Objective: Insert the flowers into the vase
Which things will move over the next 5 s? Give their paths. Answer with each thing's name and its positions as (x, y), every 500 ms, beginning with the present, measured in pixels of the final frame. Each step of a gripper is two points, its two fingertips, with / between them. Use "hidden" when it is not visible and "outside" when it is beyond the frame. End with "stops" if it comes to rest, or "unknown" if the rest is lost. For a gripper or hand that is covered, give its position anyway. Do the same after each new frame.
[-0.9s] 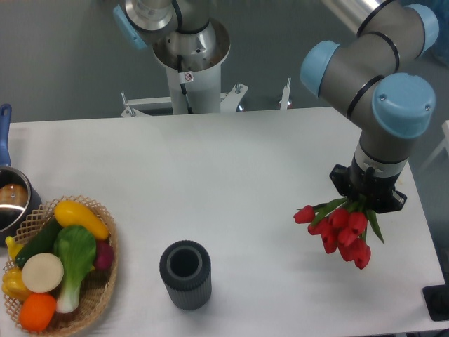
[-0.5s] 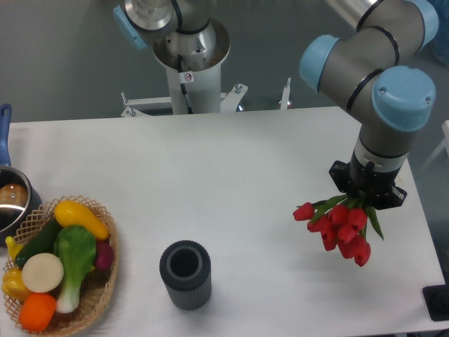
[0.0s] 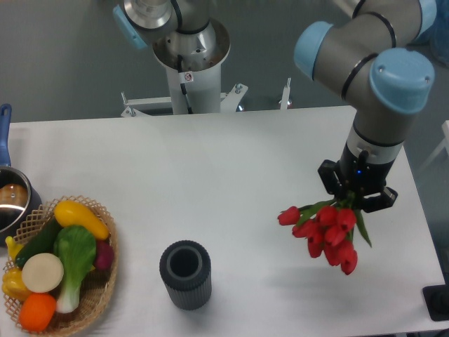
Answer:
red tulip bouquet: (327, 232) (290, 240) (280, 232) (269, 224) (254, 219) (233, 218) (212, 218) (194, 224) (184, 238) (182, 250) (179, 259)
gripper: (345, 211)/(345, 211) (307, 225)/(307, 225) (283, 232)/(283, 232) (278, 228)/(276, 226) (266, 214)/(264, 212) (242, 208)/(240, 206) (222, 221)/(218, 217) (204, 235)/(201, 231) (194, 245)/(189, 238) (192, 254)/(188, 248) (189, 262)/(185, 256)

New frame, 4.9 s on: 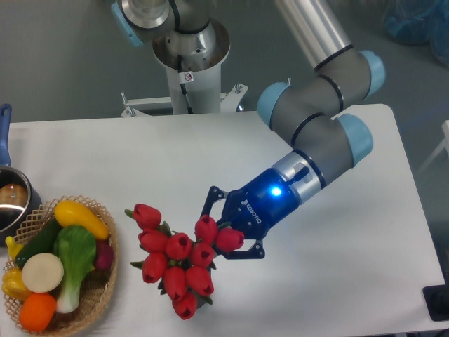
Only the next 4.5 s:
red tulip bouquet: (180, 258) (176, 263) (167, 267) (163, 266) (163, 266) (168, 267) (172, 268) stops
gripper: (193, 262)/(189, 256) (186, 264)/(182, 258) (180, 274)/(172, 262) (186, 280)/(167, 253) (199, 281)/(169, 238) (214, 279)/(182, 239) (220, 276)/(186, 239) (239, 269)/(203, 235) (293, 243)/(251, 219) (332, 223)/(291, 204)

